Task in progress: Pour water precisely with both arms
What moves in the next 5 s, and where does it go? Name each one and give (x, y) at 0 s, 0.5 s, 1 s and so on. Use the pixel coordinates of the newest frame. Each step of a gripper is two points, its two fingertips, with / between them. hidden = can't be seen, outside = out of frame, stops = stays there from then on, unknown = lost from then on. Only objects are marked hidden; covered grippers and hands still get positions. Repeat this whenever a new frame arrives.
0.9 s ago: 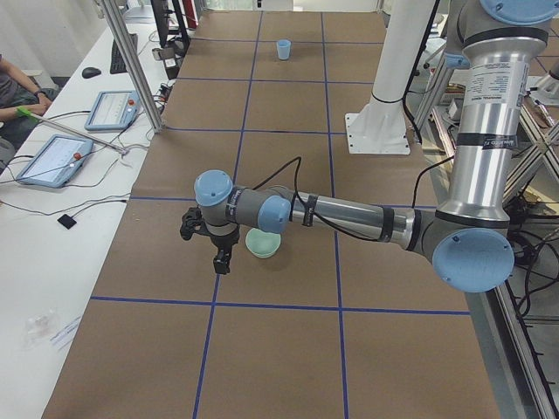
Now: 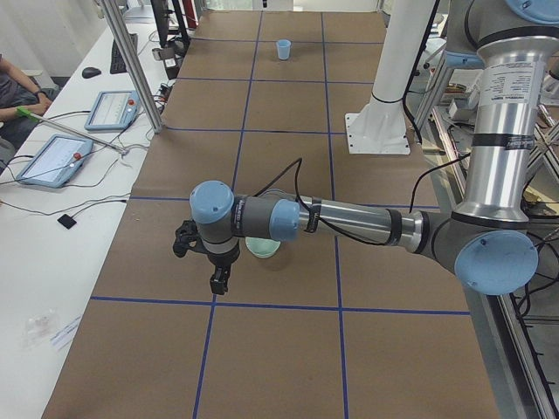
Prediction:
robot's left gripper: (224, 289)/(234, 259) (231, 288)/(241, 258) (228, 284)/(238, 254) (227, 280)/(237, 251) (227, 280)/(237, 250) (231, 282)/(240, 252) (230, 280)/(239, 250) (232, 284)/(241, 254) (238, 289)/(246, 258) stops

